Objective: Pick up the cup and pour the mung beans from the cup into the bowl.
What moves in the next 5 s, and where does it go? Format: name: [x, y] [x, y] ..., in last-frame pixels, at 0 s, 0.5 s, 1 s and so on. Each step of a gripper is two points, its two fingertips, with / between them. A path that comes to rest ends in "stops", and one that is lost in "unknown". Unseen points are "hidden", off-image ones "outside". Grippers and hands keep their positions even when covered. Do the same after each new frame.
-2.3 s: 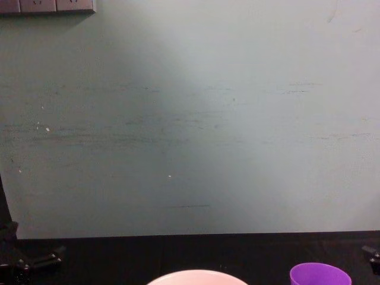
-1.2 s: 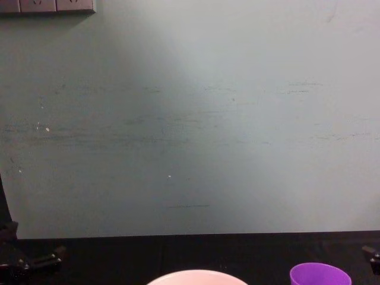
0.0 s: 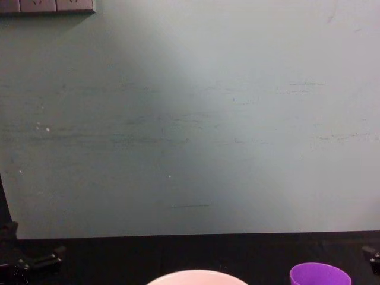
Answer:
purple plastic cup: [320, 278] [320, 278] [320, 278] [320, 278] [320, 278] [317, 277] [313, 275] [308, 276] stops
right gripper: [364, 250]/[379, 229] [368, 249]/[379, 228] outside outside [324, 284]/[355, 281] [311, 284]/[342, 275] [292, 284]/[323, 268] [283, 284]/[313, 271] [283, 284]/[315, 270] [285, 284]/[315, 271] [290, 284]/[315, 270]

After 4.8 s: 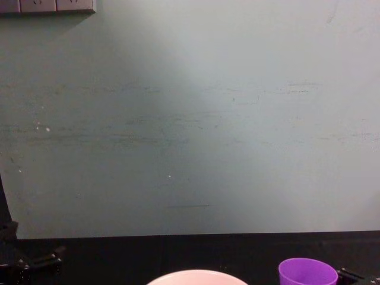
purple plastic cup: [308, 276] [311, 273] [334, 221] [348, 149] [349, 137] stops
right gripper: [289, 284]/[312, 273] [291, 284]/[318, 265] [313, 208]/[341, 194] [328, 130]/[354, 123] [329, 116]/[355, 111] stops

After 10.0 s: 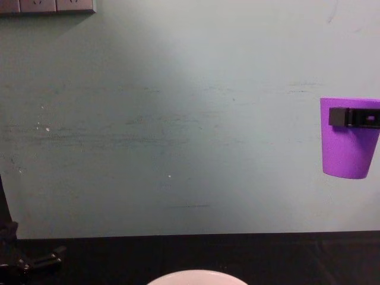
purple plastic cup: [349, 137] [342, 142] [298, 144] [286, 179] [276, 191] [268, 205] [262, 220] [257, 234] [254, 237] [250, 239] [247, 240]
mung beans: hidden hidden hidden hidden hidden [275, 212] [268, 228] [262, 240] [258, 243] [251, 247] [245, 253]
right gripper: [330, 116]/[355, 111] [321, 124]/[347, 117] [275, 133]/[303, 121] [262, 183]/[286, 151] [255, 206]/[274, 162] [250, 227]/[263, 175] [248, 244]/[253, 191] [246, 259]/[244, 205] [246, 261]/[239, 209] [245, 262]/[234, 210] [243, 263]/[229, 213]

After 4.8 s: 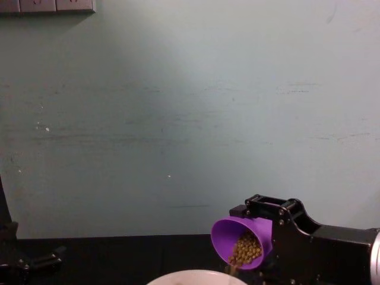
purple plastic cup: [248, 240] [246, 240] [245, 239] [243, 232] [243, 224] [248, 213] [258, 208] [273, 214] [281, 225] [283, 224] [289, 227]
mung beans: [246, 251] [243, 255] [239, 260] hidden hidden hidden hidden hidden hidden hidden hidden
right gripper: [243, 262]/[230, 212] [242, 263]/[227, 216] [240, 263]/[223, 220] [238, 259]/[221, 218] [238, 252]/[220, 213] [241, 241]/[226, 198] [246, 234]/[244, 186] [253, 230]/[274, 187] [260, 221]/[286, 197] [261, 218]/[289, 197] [268, 219]/[295, 200]

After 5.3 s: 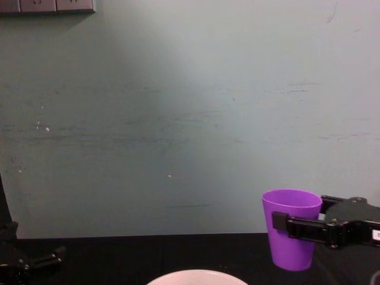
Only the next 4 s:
purple plastic cup: [292, 229] [301, 251] [303, 265] [301, 269] [299, 273] stops
right gripper: [273, 220]/[299, 201] [283, 243]/[309, 225] [286, 266]/[311, 247] [283, 275]/[308, 255] [280, 284]/[305, 264] [281, 280]/[308, 256] [281, 276]/[312, 249] [299, 238]/[333, 218] [330, 205]/[366, 191]

